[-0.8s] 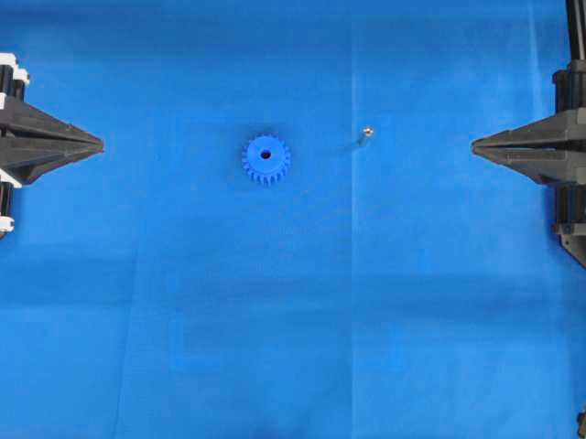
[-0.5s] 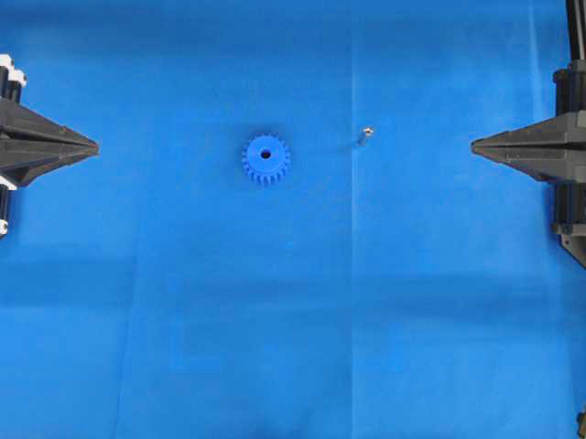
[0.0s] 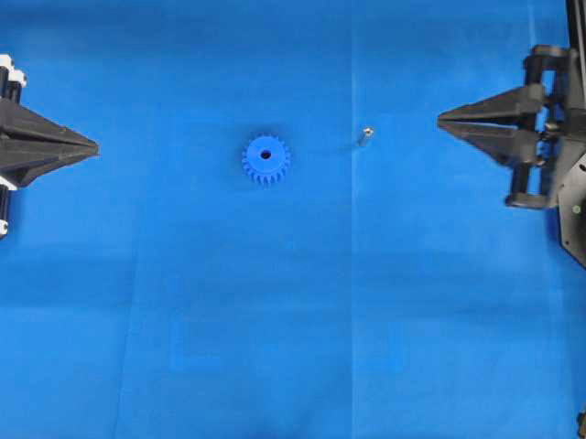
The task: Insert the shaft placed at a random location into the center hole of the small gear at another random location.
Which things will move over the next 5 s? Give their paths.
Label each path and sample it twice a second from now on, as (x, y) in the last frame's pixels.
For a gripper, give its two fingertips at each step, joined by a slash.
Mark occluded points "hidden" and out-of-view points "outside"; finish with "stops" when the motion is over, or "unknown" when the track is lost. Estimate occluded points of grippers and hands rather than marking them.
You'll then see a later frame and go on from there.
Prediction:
small metal shaft: (366, 135) (366, 135) (366, 135) (366, 135) (370, 128) (372, 122) (327, 126) (274, 133) (261, 142) stops
robot's right gripper: (444, 130)/(445, 115) (385, 147)/(398, 101) (358, 155)/(372, 115) (361, 138)/(366, 126) (363, 133)/(365, 129) (368, 122)/(370, 118) (320, 126)/(322, 122) (260, 137)/(261, 132) (251, 143)/(252, 138) (254, 151)/(255, 147) (253, 148)/(254, 143)

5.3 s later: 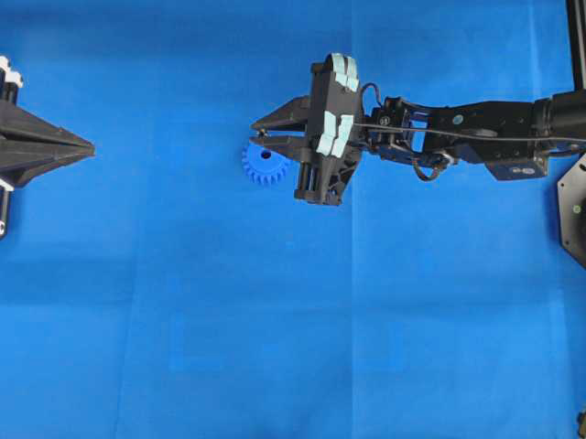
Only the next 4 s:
small metal shaft: (262, 135) (263, 140) (264, 146) (261, 133) (263, 143) (265, 149) stops
robot's right gripper: (254, 138)/(255, 133) (256, 146)/(257, 141) (257, 149)/(258, 144) (254, 136)/(255, 131) (256, 146)/(257, 141) (258, 152)/(259, 147) (261, 156)/(262, 152) (260, 163)/(264, 146) (253, 169)/(265, 126)

